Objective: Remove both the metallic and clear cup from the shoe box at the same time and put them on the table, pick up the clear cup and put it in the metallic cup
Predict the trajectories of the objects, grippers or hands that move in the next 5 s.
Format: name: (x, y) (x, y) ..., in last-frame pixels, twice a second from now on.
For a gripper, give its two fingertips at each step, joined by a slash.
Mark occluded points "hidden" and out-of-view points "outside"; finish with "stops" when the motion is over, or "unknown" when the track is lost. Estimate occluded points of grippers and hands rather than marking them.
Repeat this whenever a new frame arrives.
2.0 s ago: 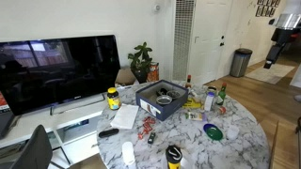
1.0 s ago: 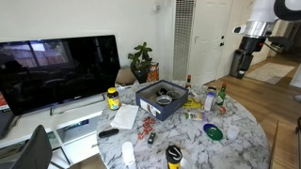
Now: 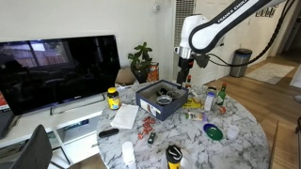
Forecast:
metallic cup: (164, 105) (164, 105) (164, 105) (164, 105) (164, 105) (164, 105) (165, 105) (163, 99) (164, 92) (170, 97) (179, 107)
clear plastic cup: (173, 100) (173, 100) (173, 100) (173, 100) (173, 100) (172, 100) (171, 100) (170, 95) (169, 88) (175, 94) (183, 103)
gripper: (184, 82)/(180, 89) (181, 82)/(176, 88) (175, 91)/(170, 98) (172, 92)/(167, 99) (172, 94)/(166, 100) (170, 99)/(167, 102) (169, 99)/(168, 99) (168, 93)/(168, 94) (168, 83)/(167, 83) (172, 89)/(172, 90) (181, 101)/(181, 101)

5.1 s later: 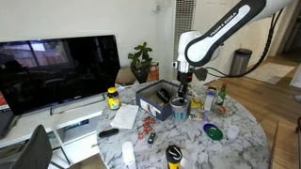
metallic cup: (180, 108) (179, 116) (177, 120) stops
clear plastic cup: (184, 105) (184, 111) (183, 115) stops
gripper: (182, 102)/(182, 103) (181, 112)/(181, 112) (180, 113)/(179, 115) (182, 110)/(177, 116) (182, 105)/(175, 113) (182, 98)/(175, 104) (182, 95)/(180, 103) (181, 100)/(184, 108) (180, 102)/(184, 109) (179, 104)/(182, 110) (180, 106)/(181, 107)

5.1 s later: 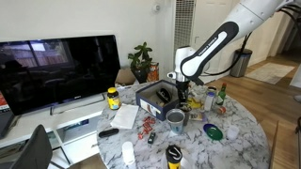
clear plastic cup: (183, 115) (185, 109) (187, 104) (186, 100) (185, 97) (182, 100) (179, 105) (178, 113) (178, 116) stops
gripper: (181, 105)/(181, 106) (184, 101)/(184, 101) (186, 93)/(187, 94) (185, 91)/(186, 91) (184, 85)/(185, 86) (182, 89)/(183, 90) (177, 96)/(178, 97) (177, 104)/(177, 105) (176, 104)/(177, 108) (174, 90)/(174, 96) (181, 75)/(179, 80)

